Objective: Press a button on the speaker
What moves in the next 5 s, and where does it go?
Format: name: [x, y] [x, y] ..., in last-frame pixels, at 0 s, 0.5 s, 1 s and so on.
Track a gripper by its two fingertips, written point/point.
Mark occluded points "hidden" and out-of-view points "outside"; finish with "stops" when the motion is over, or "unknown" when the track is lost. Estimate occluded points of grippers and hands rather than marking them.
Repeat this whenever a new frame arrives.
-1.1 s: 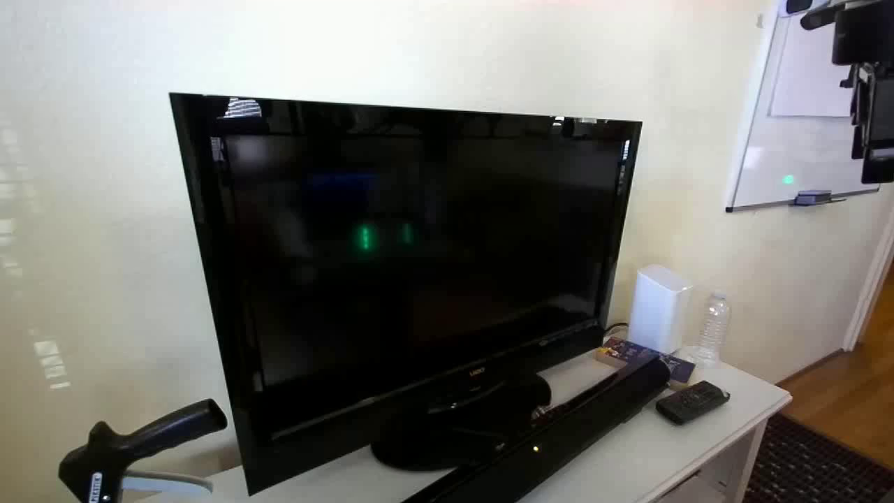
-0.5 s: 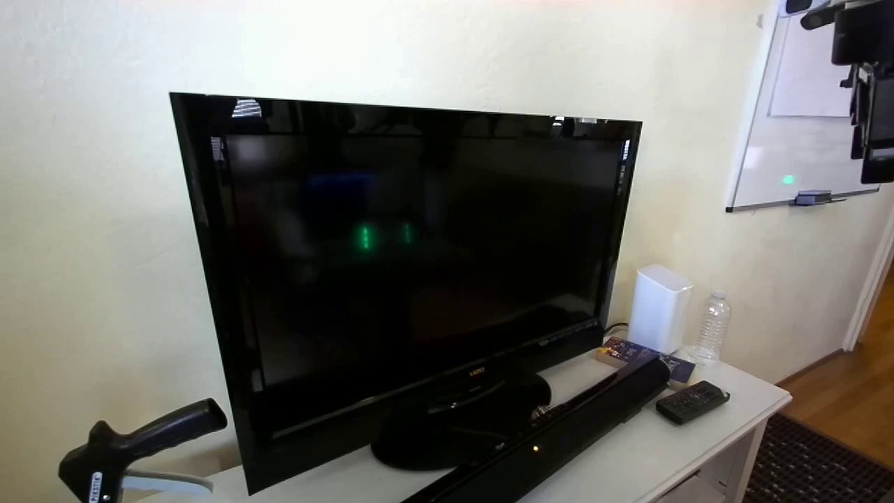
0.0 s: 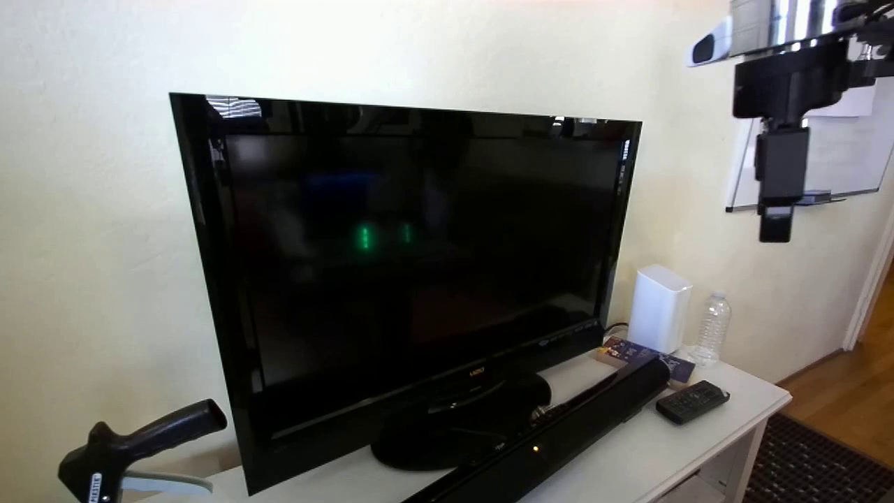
gripper: [773, 211]/[776, 236] [668, 276]/[627, 298] [643, 296]/[601, 316] [615, 314]/[575, 338] [556, 370]/[532, 387] [539, 399]/[537, 401] [537, 403]/[536, 403] [538, 415]/[538, 415] [531, 419]/[531, 419] [531, 423]/[531, 424] [519, 408]/[519, 408]

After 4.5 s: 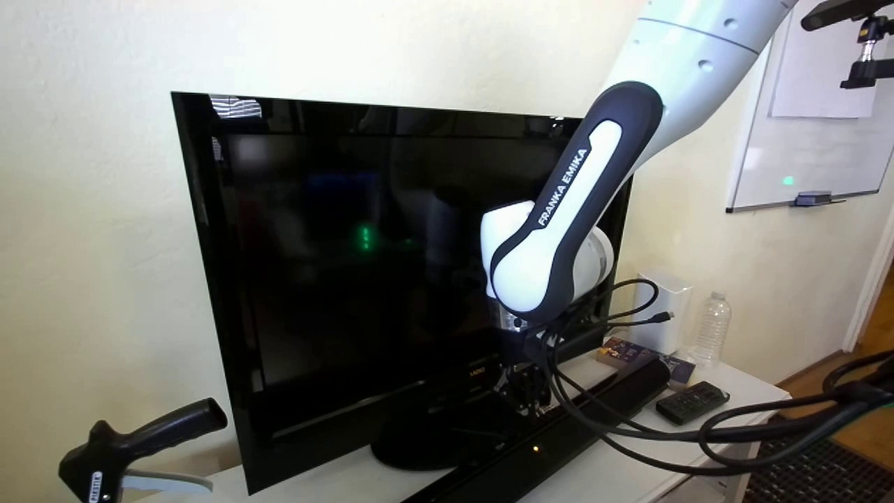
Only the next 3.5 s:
gripper: [532, 424]/[531, 424] [520, 408]/[519, 409] [526, 412]/[526, 412] [529, 419]/[529, 419] [525, 412]/[524, 412] [529, 379]/[527, 380] [554, 354]/[535, 365] [606, 337]/[586, 353]

